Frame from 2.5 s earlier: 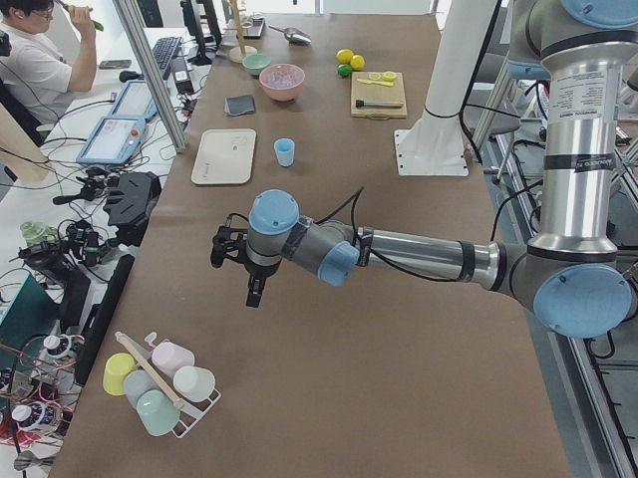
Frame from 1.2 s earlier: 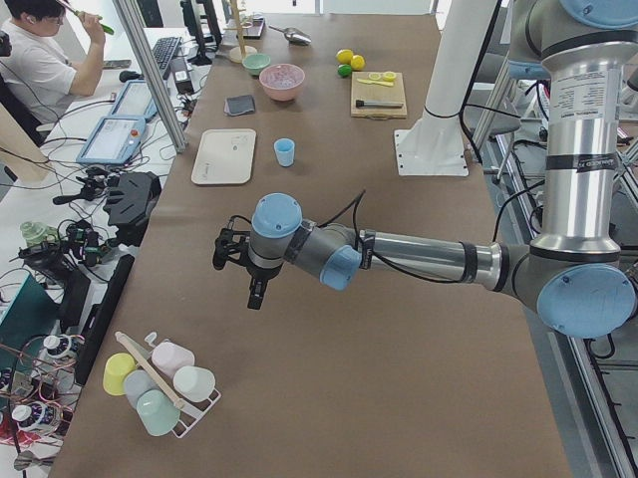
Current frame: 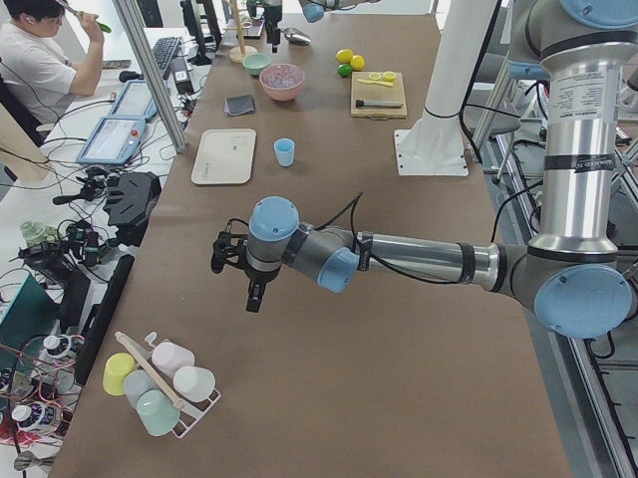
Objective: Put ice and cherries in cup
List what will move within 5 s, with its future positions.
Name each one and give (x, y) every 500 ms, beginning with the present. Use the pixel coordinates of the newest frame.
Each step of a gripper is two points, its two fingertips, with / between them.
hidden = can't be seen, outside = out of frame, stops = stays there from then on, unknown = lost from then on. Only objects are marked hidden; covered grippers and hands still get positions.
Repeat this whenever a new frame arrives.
clear ice cube: (288, 83) (288, 83) (288, 83) (288, 83) (288, 83) (288, 83) (280, 83) (273, 83) (272, 97) (277, 120) (280, 141)
robot's right gripper: (277, 55)/(271, 45) (278, 76)/(274, 67) (284, 83)/(282, 76) (287, 84)/(285, 76) (290, 86)/(288, 80) (290, 85)/(289, 82) (285, 74)/(284, 71) (275, 77)/(274, 74) (271, 116)/(271, 112) (276, 140)/(276, 136) (282, 144)/(282, 140)

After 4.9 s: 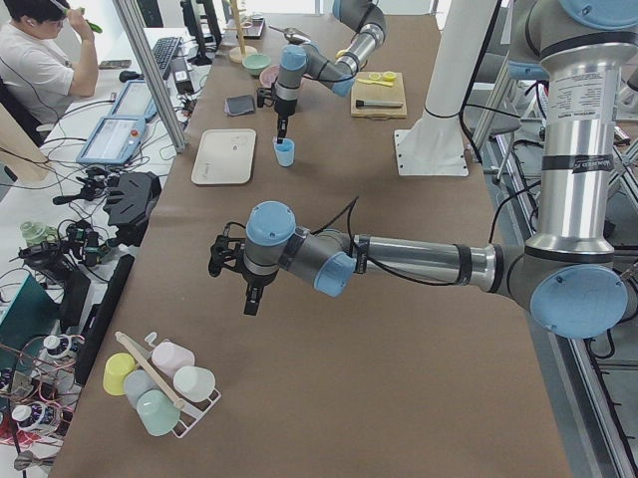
robot's right gripper: (281, 144)/(281, 140) (289, 147)/(289, 143) (288, 145)/(287, 137) (270, 113)/(270, 102) (280, 85)/(276, 75) (292, 82)/(286, 74) (294, 84)/(288, 75) (295, 87)/(290, 79) (295, 89)/(291, 82) (294, 88)/(292, 84) (290, 82)/(288, 79)

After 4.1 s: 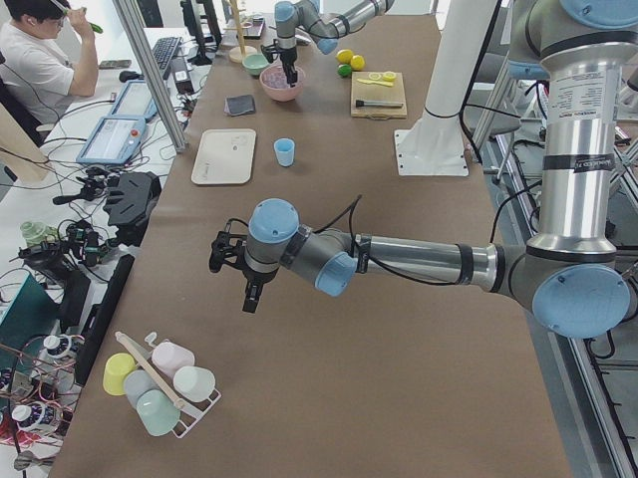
clear ice cube: (292, 85) (288, 81) (283, 78) (276, 91) (274, 118) (280, 134) hidden hidden hidden hidden hidden
robot's right gripper: (295, 89)/(291, 82) (294, 87)/(292, 84) (288, 79)/(286, 76) (275, 86)/(274, 83) (277, 122)/(276, 117) (284, 141)/(284, 137) (285, 143)/(284, 138) (281, 140)/(280, 133) (269, 117)/(270, 105) (266, 85)/(264, 72) (271, 77)/(265, 64)

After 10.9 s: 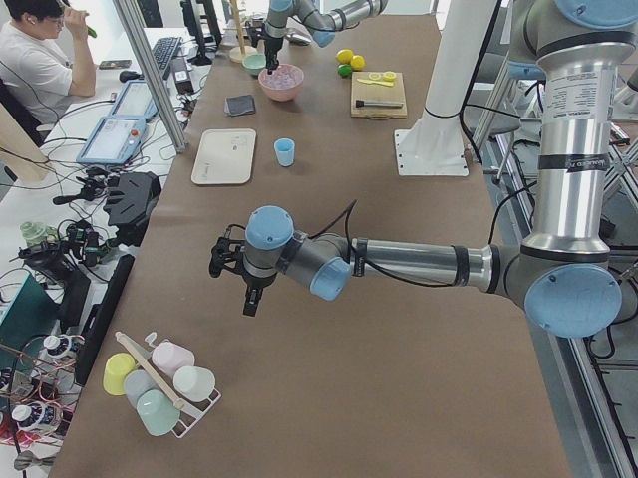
clear ice cube: (272, 73) (276, 101) (280, 128) (279, 138) hidden hidden hidden hidden hidden hidden hidden
robot's left gripper: (250, 309)/(259, 277) (249, 308)/(258, 276) (247, 306)/(256, 274) (246, 305)/(256, 273) (243, 302)/(253, 271) (230, 291)/(242, 261) (217, 267)/(231, 240) (224, 238)/(240, 216) (246, 223)/(259, 202) (255, 229)/(266, 209) (262, 238)/(271, 218)
robot's right gripper: (272, 73)/(270, 68) (272, 97)/(271, 93) (278, 130)/(278, 125) (277, 140)/(277, 135) (283, 145)/(283, 140) (282, 142)/(281, 130) (263, 91)/(262, 80) (270, 31)/(266, 23) (287, 9)/(282, 2) (293, 15)/(288, 7) (298, 18)/(293, 9)

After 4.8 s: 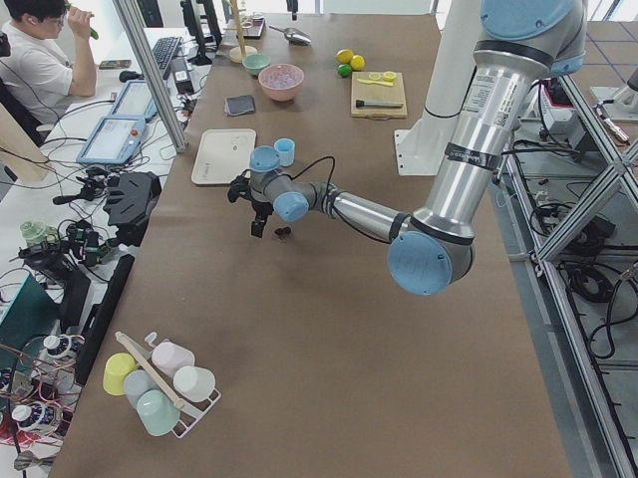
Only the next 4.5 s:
dark red cherries: (283, 232) (283, 232) (283, 232) (284, 230) (285, 229) (285, 206) (281, 161) (279, 133) (281, 141) (284, 148)
robot's left gripper: (259, 236)/(269, 216) (268, 238)/(275, 218) (276, 238)/(282, 220) (279, 235)/(284, 223) (281, 230)/(282, 226) (281, 201)/(282, 198) (278, 140)/(279, 137) (272, 128)/(273, 125) (278, 133)/(278, 130) (282, 136)/(284, 131)
robot's right gripper: (297, 19)/(292, 11) (298, 16)/(294, 8) (299, 14)/(295, 6) (301, 13)/(297, 4) (302, 10)/(299, 1) stops

